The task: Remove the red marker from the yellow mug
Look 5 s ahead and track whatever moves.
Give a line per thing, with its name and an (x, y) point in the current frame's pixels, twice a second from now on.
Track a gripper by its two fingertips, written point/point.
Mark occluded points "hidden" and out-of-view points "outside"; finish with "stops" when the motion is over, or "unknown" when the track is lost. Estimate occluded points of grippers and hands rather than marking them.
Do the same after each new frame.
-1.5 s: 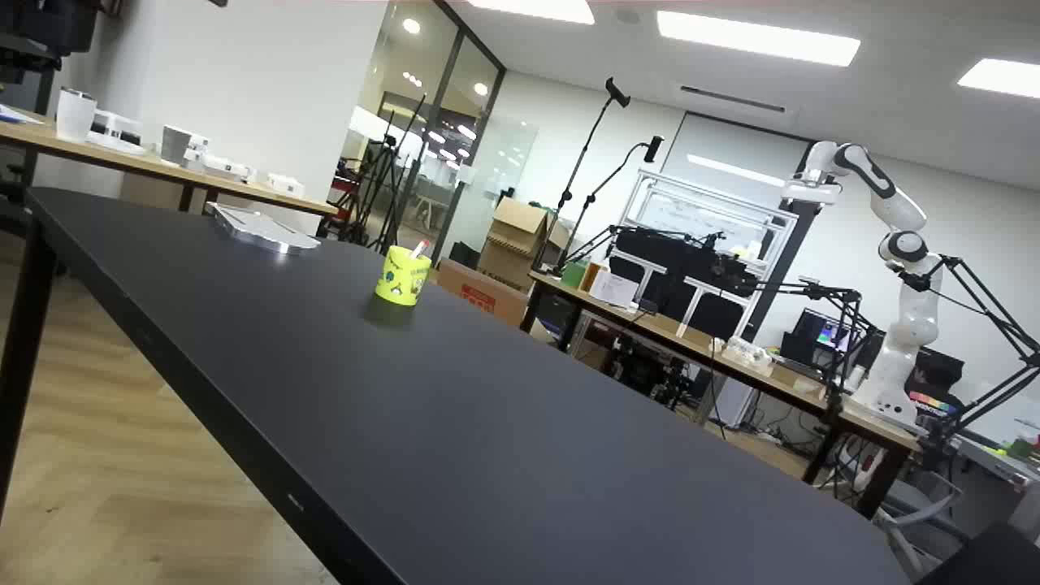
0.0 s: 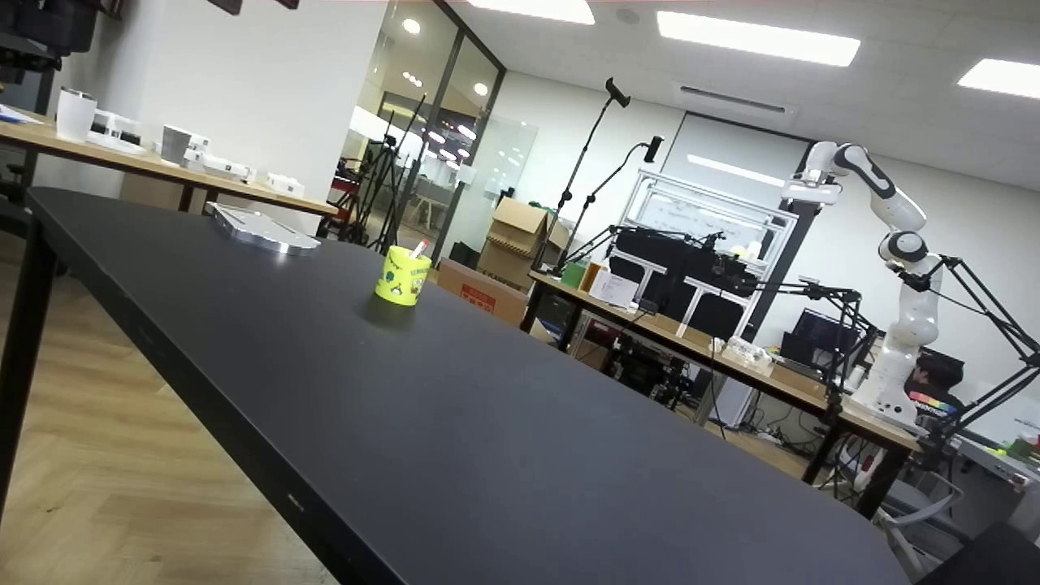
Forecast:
gripper: (282, 1)/(229, 7) (427, 102)/(358, 87) (468, 153)/(410, 131) (461, 165)/(409, 142) (468, 166)/(415, 144) (520, 200)/(472, 181) (478, 223)/(435, 203) (452, 225)/(410, 204) (454, 225)/(412, 204) (448, 219)/(407, 198) (432, 224)/(391, 206)

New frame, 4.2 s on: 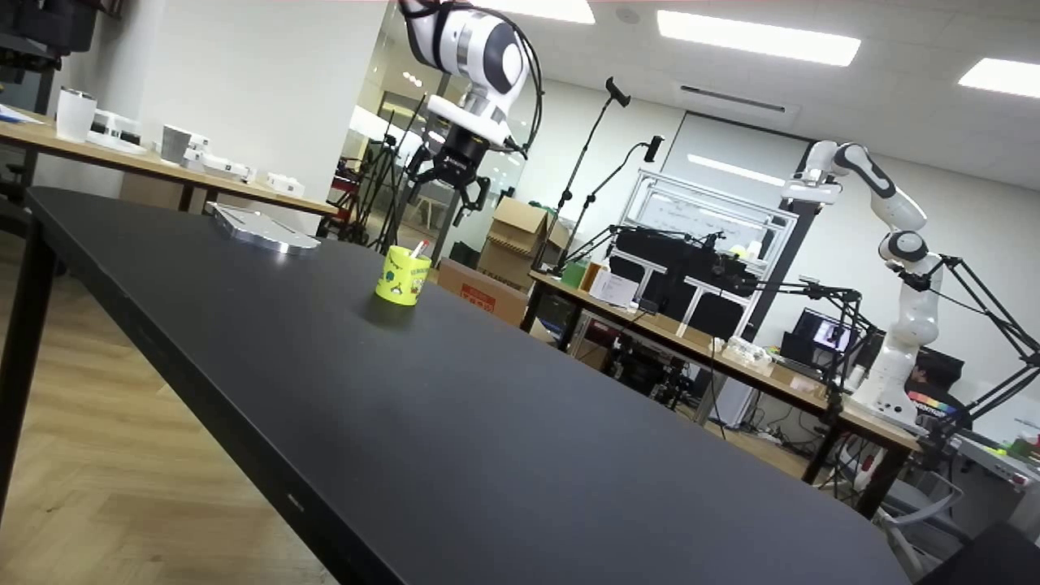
red marker: (408, 268) (408, 268) (408, 268) (408, 268) (408, 268) (408, 268) (411, 268) (420, 253) (440, 213) (497, 248) (478, 334)
gripper: (454, 225)/(412, 204) (439, 218)/(398, 199) (434, 228)/(393, 211) (440, 235)/(400, 220) (440, 243)/(402, 229) (429, 250)/(410, 242) (428, 248)/(420, 245) (434, 235)/(426, 232) (459, 193)/(451, 190) (516, 226)/(506, 223) (505, 314)/(495, 310)

